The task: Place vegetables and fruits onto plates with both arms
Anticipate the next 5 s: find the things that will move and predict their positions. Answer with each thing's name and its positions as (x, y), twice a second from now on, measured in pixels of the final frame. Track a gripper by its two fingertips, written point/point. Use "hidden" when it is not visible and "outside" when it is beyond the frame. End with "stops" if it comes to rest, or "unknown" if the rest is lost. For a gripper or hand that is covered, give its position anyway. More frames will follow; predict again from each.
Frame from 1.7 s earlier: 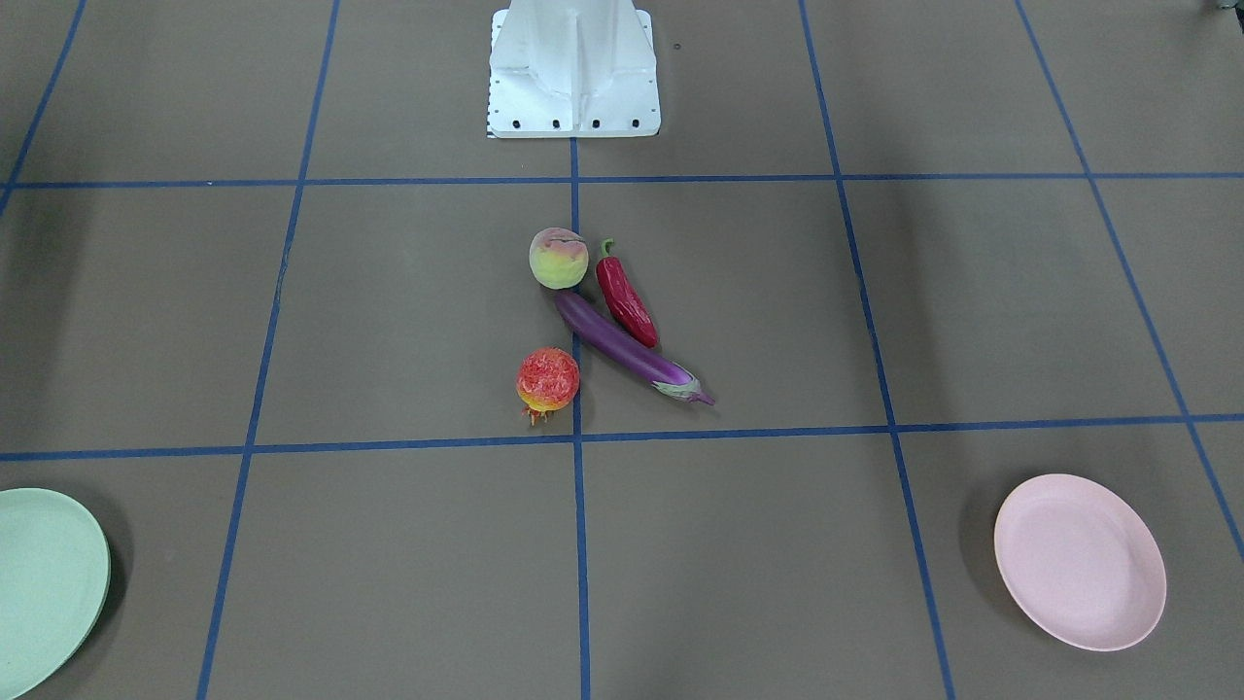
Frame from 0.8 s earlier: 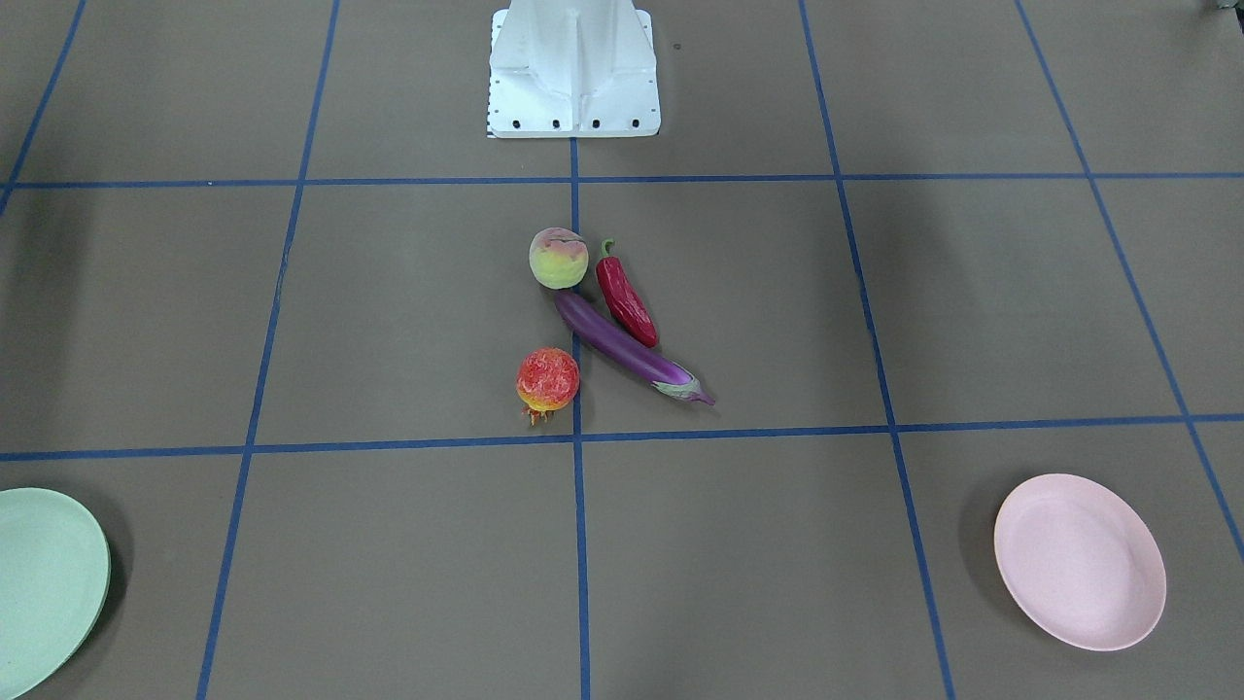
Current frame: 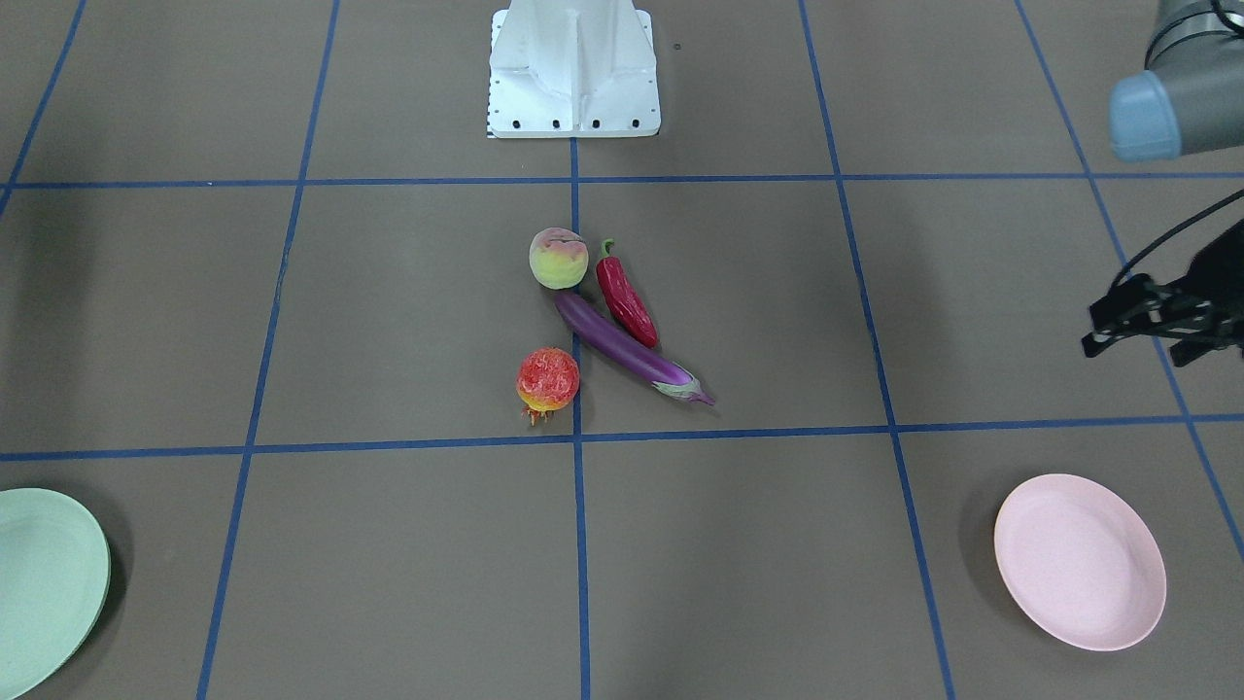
red chili pepper: (626, 297) (626, 297) (626, 297) (626, 297) (626, 297) (626, 298) (627, 299) (628, 299) (646, 306) (666, 312) (732, 344)
robot's left gripper: (1157, 361)/(1075, 352) (901, 354)/(825, 354) (750, 313)/(681, 324) (681, 308)/(616, 319) (650, 311)/(591, 320) (646, 299)/(587, 306) (652, 296)/(598, 302) (644, 292)/(595, 298) (629, 292)/(601, 295) (646, 298)/(625, 301) (717, 315)/(694, 320)
robot's right gripper: outside outside outside (89, 358)/(11, 369) (136, 362)/(57, 374) (137, 363)/(59, 374) (138, 363)/(60, 374) (138, 363)/(60, 374) (138, 364)/(60, 374) (157, 363)/(79, 375) (301, 381)/(218, 384)

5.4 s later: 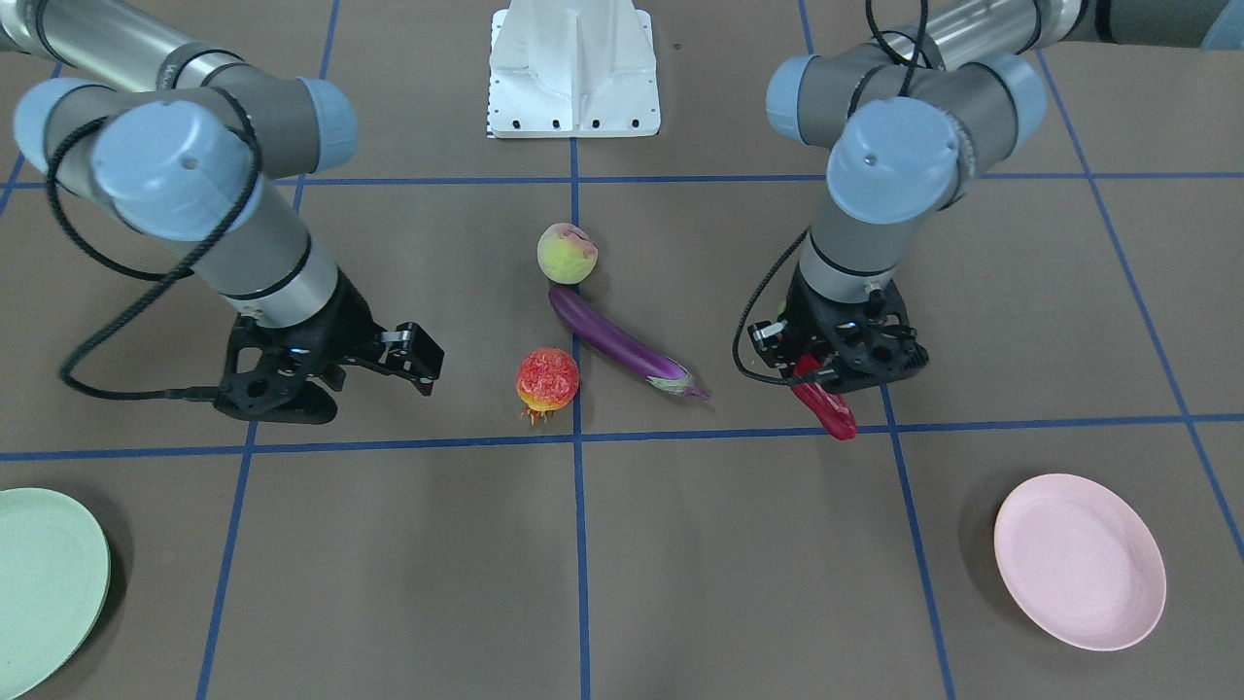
red chili pepper: (814, 385) (954, 494) (1031, 549) (1074, 573) (1118, 598) stops
red pomegranate: (548, 383) (548, 383) (548, 383) (547, 383) (546, 383) (549, 383) (552, 383) (465, 406) (319, 445) (178, 488) (55, 546)
robot's left gripper: (809, 368)/(784, 374) (952, 476)/(925, 482) (1090, 557)/(1061, 561) (1137, 587)/(1108, 591) (1117, 582)/(1085, 585) (1167, 586)/(1078, 588) (1166, 596)/(1074, 597) (1059, 560)/(973, 567) (860, 435)/(786, 462) (710, 354)/(651, 394) (661, 330)/(607, 368)
robot's right gripper: (424, 389)/(343, 385) (533, 392)/(455, 386) (571, 398)/(498, 390) (578, 392)/(507, 382) (578, 387)/(508, 378) (578, 385)/(511, 375) (579, 383)/(524, 376) (555, 380)/(491, 372) (416, 417)/(343, 414) (202, 476)/(114, 485) (33, 537)/outside

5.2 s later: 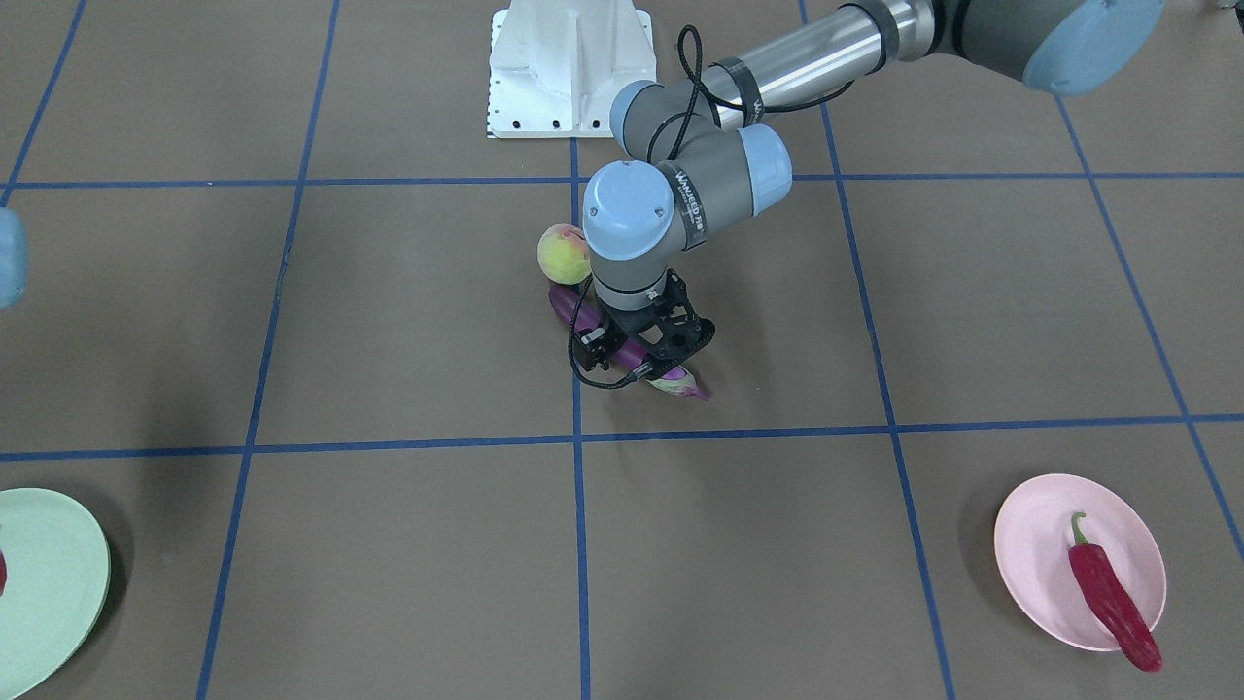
purple eggplant: (624, 344) (627, 346) (653, 363) (727, 410) (849, 466) (1000, 527) (1055, 565) (1085, 581) (1094, 584) (1077, 585) (1063, 585)
red pomegranate: (0, 572) hidden hidden hidden hidden (25, 589) (47, 581) (56, 577) stops
yellow-pink peach: (568, 253) (572, 241) (579, 235) (592, 241) (601, 245) stops
robot's left gripper: (655, 328)/(601, 364) (640, 335)/(604, 358) (640, 349)/(619, 364) (705, 392)/(681, 411) (883, 472)/(856, 493) (1009, 518)/(978, 538) (1056, 558)/(1025, 574) (1107, 567)/(1073, 577) (1105, 571)/(1069, 580) (1129, 568)/(1044, 588) (1140, 564)/(1053, 587)
robot's right gripper: outside outside outside outside outside (58, 576)/outside (120, 553)/(23, 575) (138, 521)/(40, 539) (209, 479)/(114, 487) (363, 399)/(279, 400) (505, 317)/(428, 316)

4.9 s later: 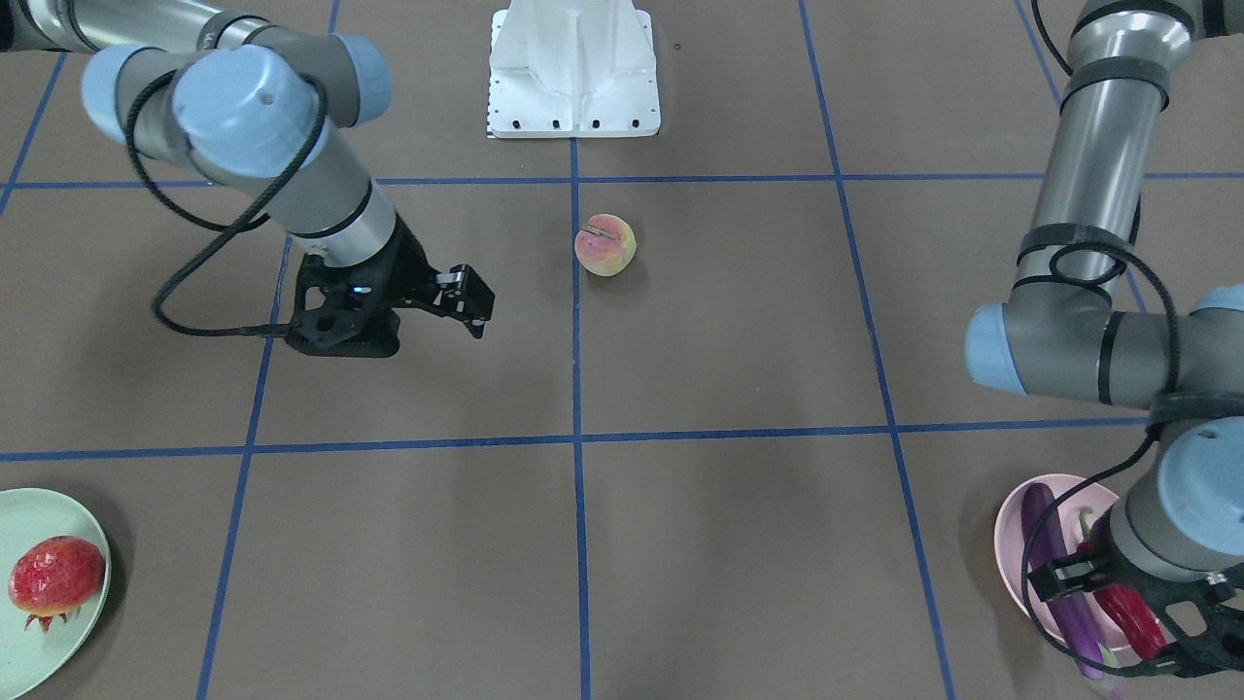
yellow-pink peach: (604, 245) (604, 245) (604, 245) (604, 245) (603, 246) (602, 246) (601, 247) (601, 249) (601, 252) (488, 308) (290, 404)
robot's left gripper: (1140, 566)/(1053, 588) (1132, 562)/(1045, 584) (1126, 561)/(1039, 582) (1128, 562)/(1041, 584) (1130, 562)/(1043, 584) (1147, 565)/(1059, 588) (1152, 566)/(1064, 589) (1152, 566)/(1064, 589) (1152, 566)/(1064, 590) (1142, 550)/(1053, 569) (1225, 483)/(1131, 471)
robot's right gripper: (476, 333)/(399, 331) (590, 272)/(518, 271) (638, 238)/(570, 239) (646, 239)/(580, 238) (639, 239)/(574, 236) (635, 238)/(572, 235) (630, 243)/(567, 239) (630, 245)/(569, 241) (629, 245)/(575, 242) (608, 284)/(545, 281) (419, 392)/(344, 391)

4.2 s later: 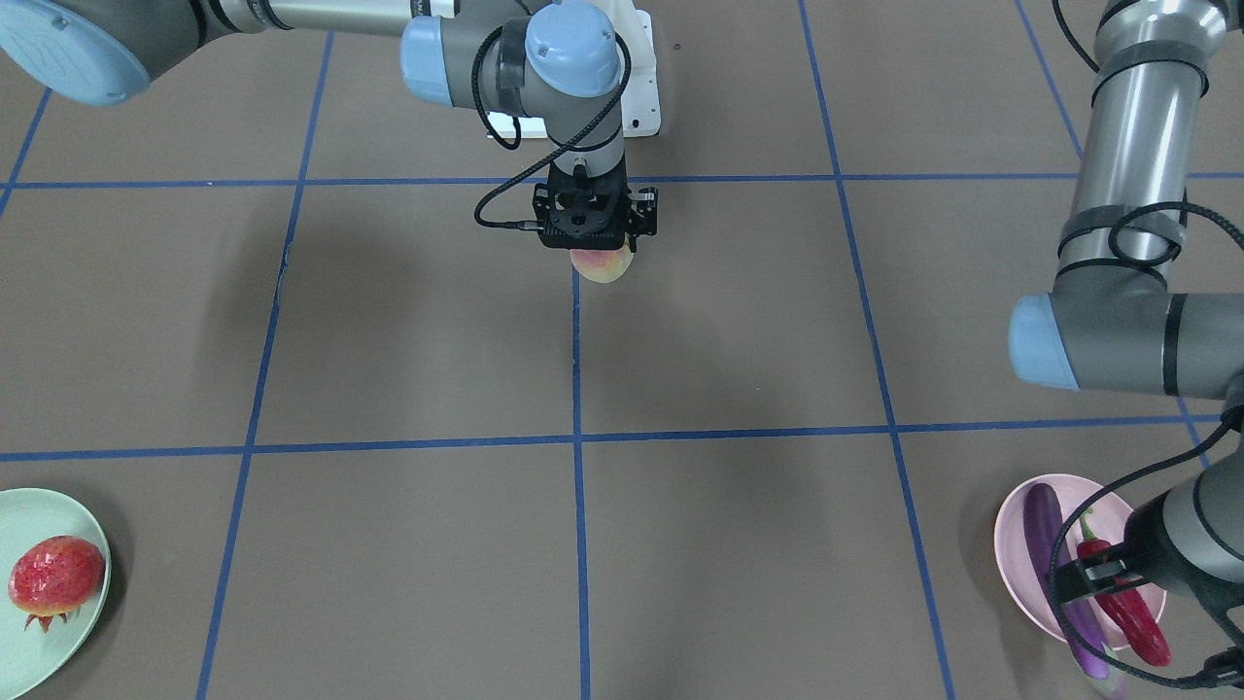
yellow-pink peach: (601, 253) (403, 349) (205, 445) (7, 541) hidden hidden hidden hidden (0, 583) stops
robot's left gripper: (1150, 566)/(1062, 589) (1154, 517)/(1063, 523) outside/(1194, 456) outside outside outside outside outside outside outside outside
robot's right gripper: (631, 250)/(574, 248) (549, 328)/(481, 325) (297, 438)/(214, 442) (5, 531)/outside outside outside (7, 568)/outside outside outside outside outside

